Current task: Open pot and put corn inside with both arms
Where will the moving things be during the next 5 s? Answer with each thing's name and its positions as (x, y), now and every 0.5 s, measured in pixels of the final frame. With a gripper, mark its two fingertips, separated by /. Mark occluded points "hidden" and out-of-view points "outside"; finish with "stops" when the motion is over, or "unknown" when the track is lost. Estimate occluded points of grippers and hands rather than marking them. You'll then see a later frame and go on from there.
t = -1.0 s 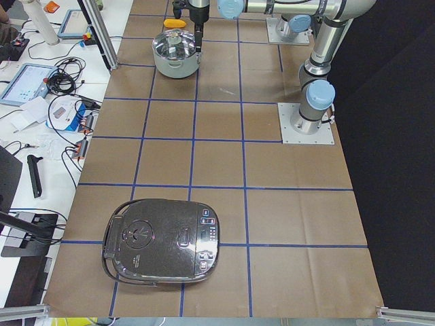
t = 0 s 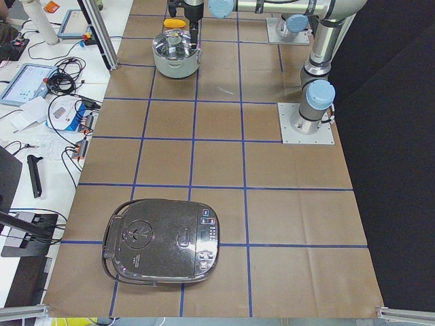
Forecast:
glass pot lid: (175, 44) (175, 44) (175, 44) (175, 44) (175, 44) (173, 44) (170, 44) (169, 70) (168, 95) (167, 120) (167, 120)
left gripper: (194, 48)/(194, 41) (184, 41)/(184, 35) (175, 38)/(175, 32) (173, 39)/(174, 33) (174, 41)/(174, 35) (172, 41)/(173, 36) (168, 41)/(169, 36) (167, 66)/(168, 62) (165, 92)/(166, 87) (164, 114)/(165, 110) (171, 88)/(171, 81)

